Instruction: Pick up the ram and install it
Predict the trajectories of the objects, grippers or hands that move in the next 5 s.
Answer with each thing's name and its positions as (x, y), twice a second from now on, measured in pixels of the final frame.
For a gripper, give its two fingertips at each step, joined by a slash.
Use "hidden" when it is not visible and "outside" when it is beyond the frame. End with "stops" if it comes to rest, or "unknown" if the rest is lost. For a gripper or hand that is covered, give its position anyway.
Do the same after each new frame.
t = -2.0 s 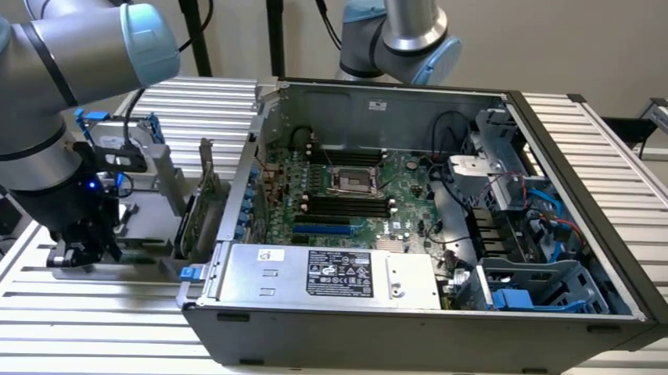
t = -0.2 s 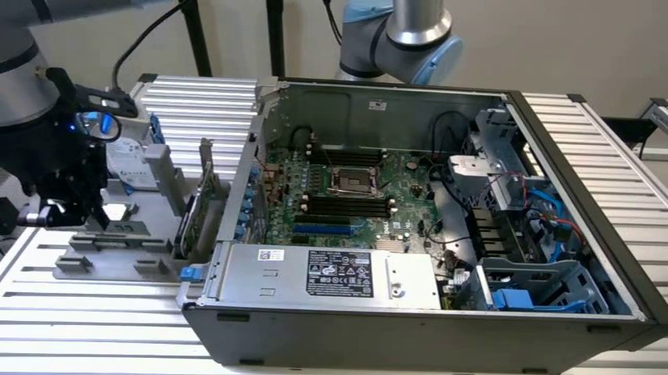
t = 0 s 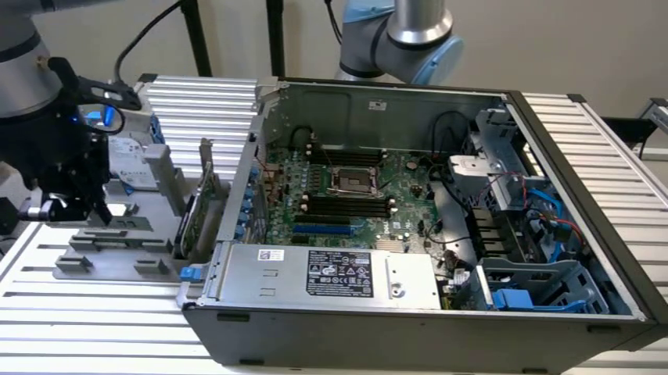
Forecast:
green RAM stick: (92, 223) (107, 210) (119, 197) (129, 184) (148, 177) (167, 170) (187, 163) (207, 160) (228, 160) (250, 160) (272, 161)
gripper: (102, 221)/(100, 223) (112, 209)/(111, 211) (125, 196)/(124, 198) (139, 182)/(138, 185) (155, 169)/(154, 171) (175, 160)/(174, 163) (196, 158)/(195, 161) (218, 158)/(217, 161) (239, 158)/(239, 161) (260, 158)/(260, 161) (281, 159)/(281, 162)

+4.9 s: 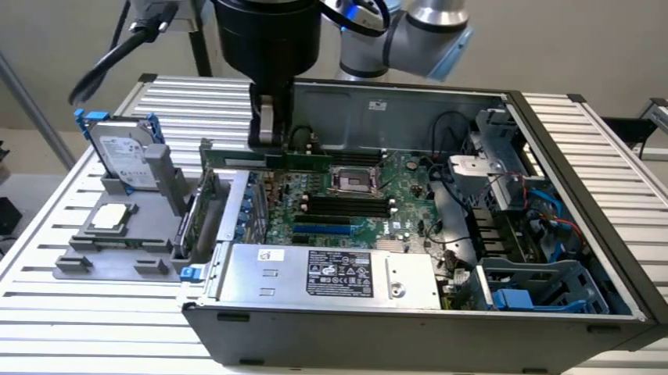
green RAM stick: (267, 160) (289, 162) (308, 161) (325, 157) (335, 148) (343, 142) (349, 136) (349, 136) (349, 136) (347, 137) (345, 140)
gripper: (277, 159)/(277, 162) (298, 160)/(298, 163) (319, 161)/(319, 163) (335, 156)/(335, 159) (343, 148)/(343, 150) (351, 140)/(351, 142) (356, 136)/(356, 138) (356, 136)/(356, 138) (356, 136)/(356, 138) (356, 136)/(356, 137) (350, 138)/(350, 140)

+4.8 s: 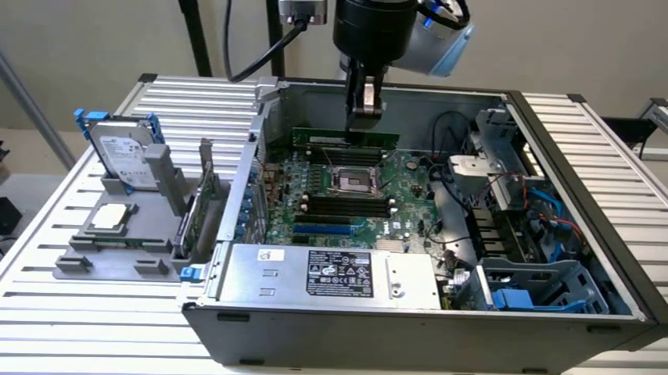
green RAM stick: (345, 139) (343, 142) (346, 147) (351, 153) (352, 158) (353, 162) (354, 167) (355, 172) (355, 174) (354, 178) (353, 183)
gripper: (353, 137)/(353, 139) (349, 141)/(349, 143) (352, 146)/(352, 148) (358, 152)/(358, 154) (359, 157)/(359, 159) (359, 162)/(359, 164) (359, 167)/(359, 169) (360, 171)/(360, 173) (360, 174)/(360, 176) (360, 179)/(360, 181) (359, 183)/(359, 185)

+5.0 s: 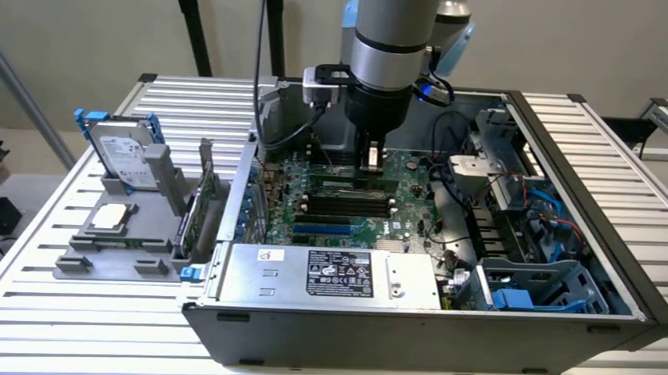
green RAM stick: (353, 183) (352, 188) (351, 192) (350, 196) (349, 198) (349, 199) stops
gripper: (359, 183)/(359, 185) (357, 192)/(357, 194) (357, 194)/(357, 196) (356, 197)/(356, 199) (356, 198)/(356, 200) stops

